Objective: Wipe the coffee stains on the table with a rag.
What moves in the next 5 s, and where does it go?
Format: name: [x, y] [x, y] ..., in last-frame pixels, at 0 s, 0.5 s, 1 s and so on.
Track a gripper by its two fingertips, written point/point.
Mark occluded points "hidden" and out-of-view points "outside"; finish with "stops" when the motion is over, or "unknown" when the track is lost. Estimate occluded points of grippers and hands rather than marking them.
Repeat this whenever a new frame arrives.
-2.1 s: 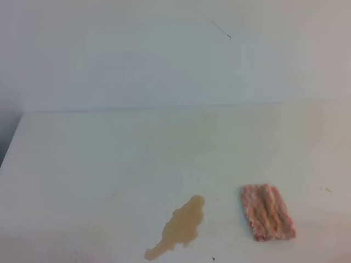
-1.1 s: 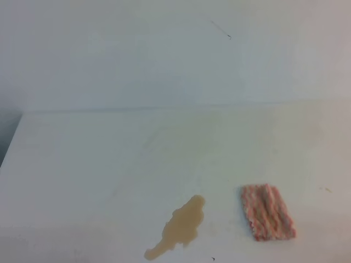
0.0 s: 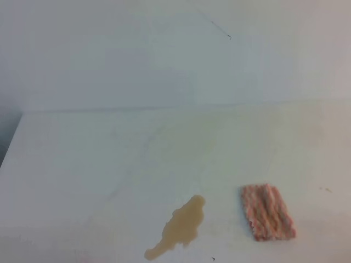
robot's right gripper: outside outside outside outside outside outside outside [284, 212]/[284, 212] [283, 217]/[284, 217] [258, 211]/[282, 201] [257, 235]/[276, 227]

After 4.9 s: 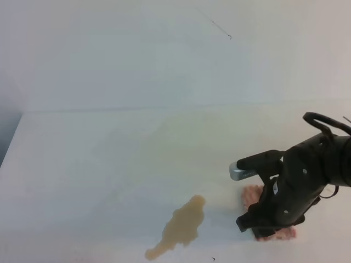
pink striped rag: [268, 213] [261, 209] [203, 196] [152, 240] [154, 244] [155, 251] [146, 252] [140, 252] [153, 237] [179, 211] [181, 188]
robot's right gripper: [255, 231]/[279, 221] [258, 226]/[259, 226] [193, 208]/[194, 207] [161, 246]/[161, 245] [166, 252]/[166, 252] [169, 259]/[169, 259] [160, 258]/[160, 257] [141, 259]/[141, 259] [158, 245]/[158, 245] [188, 215]/[188, 215] [186, 197]/[186, 197]

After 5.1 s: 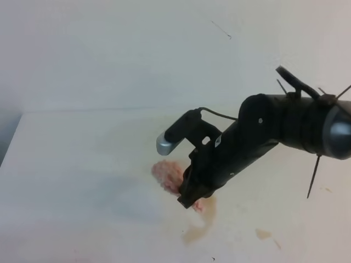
pink striped rag: [178, 184] [194, 220] [201, 203] [211, 185] [213, 183] [204, 192] [189, 204] [192, 202] [195, 200] [194, 201] [174, 220]
robot's right gripper: [186, 198]/[186, 198] [199, 227]/[199, 227] [205, 207]/[205, 207] [216, 174]/[217, 174] [219, 199]/[220, 199] [198, 195]/[198, 195] [197, 223]/[197, 223] [177, 222]/[177, 221] [173, 235]/[173, 235] [211, 205]/[211, 205] [174, 241]/[174, 241]

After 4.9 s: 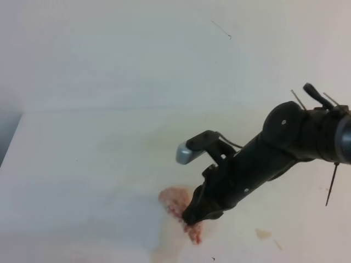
pink striped rag: [181, 212] [148, 253] [179, 227] [228, 205] [271, 183] [276, 187] stops
robot's right gripper: [185, 228]/[185, 228] outside [197, 227]/[197, 227] [249, 206]/[249, 206] [282, 190]/[283, 190] [267, 179]/[294, 169] [297, 135]/[301, 133] outside outside outside outside

